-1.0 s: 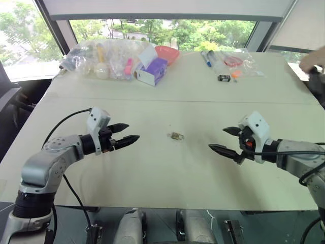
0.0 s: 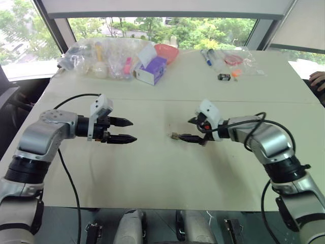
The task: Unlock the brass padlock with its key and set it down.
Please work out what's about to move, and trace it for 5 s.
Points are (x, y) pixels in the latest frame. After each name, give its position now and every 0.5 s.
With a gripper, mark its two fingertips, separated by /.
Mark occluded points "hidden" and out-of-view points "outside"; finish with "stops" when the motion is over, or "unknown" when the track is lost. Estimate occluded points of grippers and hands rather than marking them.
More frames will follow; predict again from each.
brass padlock: (177, 136) (176, 135) (173, 128) (167, 107) (166, 106) (167, 107) (171, 110) (169, 109) (167, 107) stops
small silver key: (170, 135) (169, 134) (167, 127) (158, 105) (157, 104) (159, 106) (162, 109) (160, 107) (158, 106) stops
left gripper: (134, 124)/(138, 139) (132, 126)/(137, 141) (141, 114)/(148, 124) (153, 102)/(158, 109) (158, 102)/(159, 106) (161, 105)/(161, 107) (164, 108)/(164, 110) (157, 104)/(160, 108) (162, 103)/(165, 108) (165, 105)/(166, 108) (165, 107)/(166, 109)
right gripper: (187, 121)/(178, 137) (175, 128)/(169, 142) (170, 126)/(169, 130) (163, 101)/(160, 108) (161, 100)/(159, 106) (163, 102)/(161, 108) (166, 105)/(164, 112) (165, 103)/(162, 110) (163, 101)/(161, 109) (171, 96)/(165, 109) (184, 89)/(170, 108)

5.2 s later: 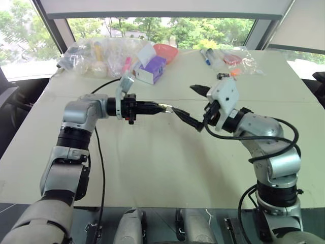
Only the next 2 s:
brass padlock: (166, 108) (169, 110) (169, 109) (181, 118) (185, 130)
small silver key: (156, 107) (159, 108) (159, 106) (172, 116) (177, 128)
left gripper: (165, 108)/(166, 110) (167, 110)/(168, 111) (167, 108)/(168, 110) (181, 116)/(181, 118) (188, 124)/(185, 127)
right gripper: (189, 86)/(172, 107) (192, 87)/(174, 107) (194, 96)/(177, 115) (207, 109)/(192, 128) (217, 117)/(201, 137)

